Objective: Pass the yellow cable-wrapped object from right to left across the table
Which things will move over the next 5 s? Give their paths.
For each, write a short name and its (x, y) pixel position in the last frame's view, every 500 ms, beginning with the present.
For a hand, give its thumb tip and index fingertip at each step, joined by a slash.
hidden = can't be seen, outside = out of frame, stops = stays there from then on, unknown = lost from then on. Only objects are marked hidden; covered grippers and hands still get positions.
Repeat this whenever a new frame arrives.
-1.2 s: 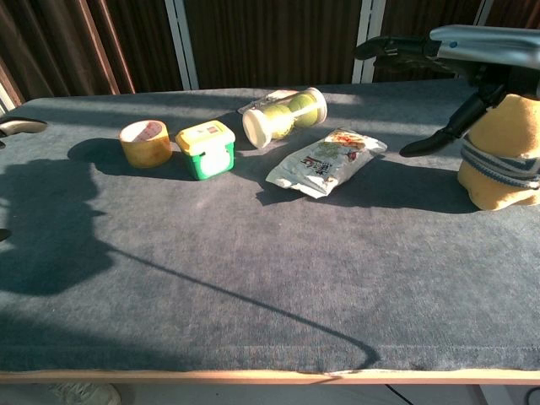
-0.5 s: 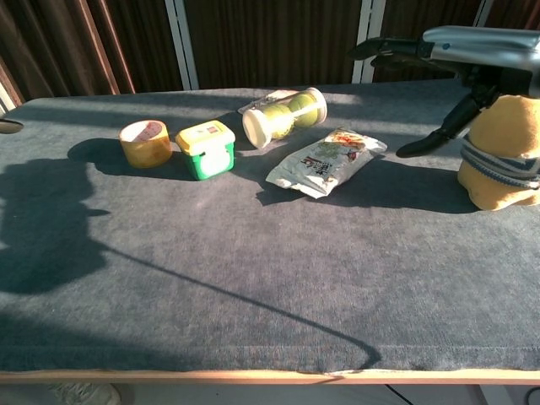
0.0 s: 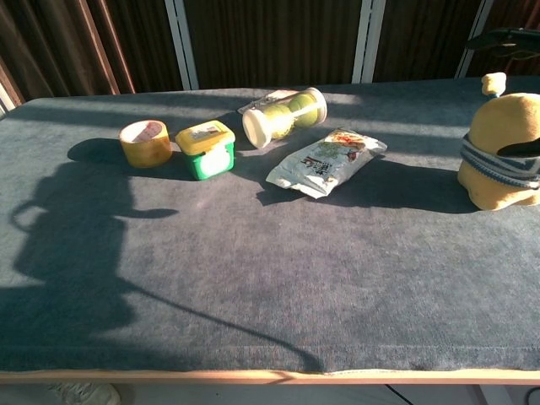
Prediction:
yellow plush toy with striped wrap: (505, 152) (505, 152) (501, 152) (496, 155) (432, 147) (309, 153) (254, 168) (250, 175) (246, 176) stops
right robot hand: (497, 153)/(465, 46) outside (485, 170)/(481, 92) (480, 169)/(485, 100) (412, 142)/(418, 86) (286, 141)/(286, 88) (234, 163)/(226, 97) (269, 153)/(251, 63) (316, 119)/(291, 13) outside outside

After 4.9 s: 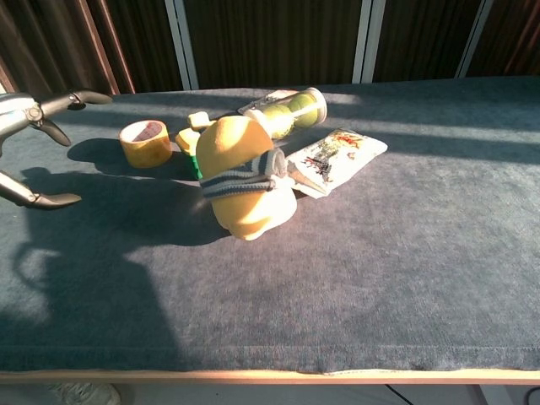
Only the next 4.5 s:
yellow plush toy with striped wrap: (246, 176) (246, 176) (252, 180) (268, 192) (269, 202) (233, 187) (127, 175) (59, 196) (41, 207) (36, 203)
left robot hand: (81, 198)/(112, 100) (158, 181)/(181, 93) (191, 203)/(214, 116) (235, 218)/(253, 131) (248, 213)/(254, 150) (210, 191)/(216, 135) (98, 177)/(111, 119) (28, 202)/(46, 143) outside outside

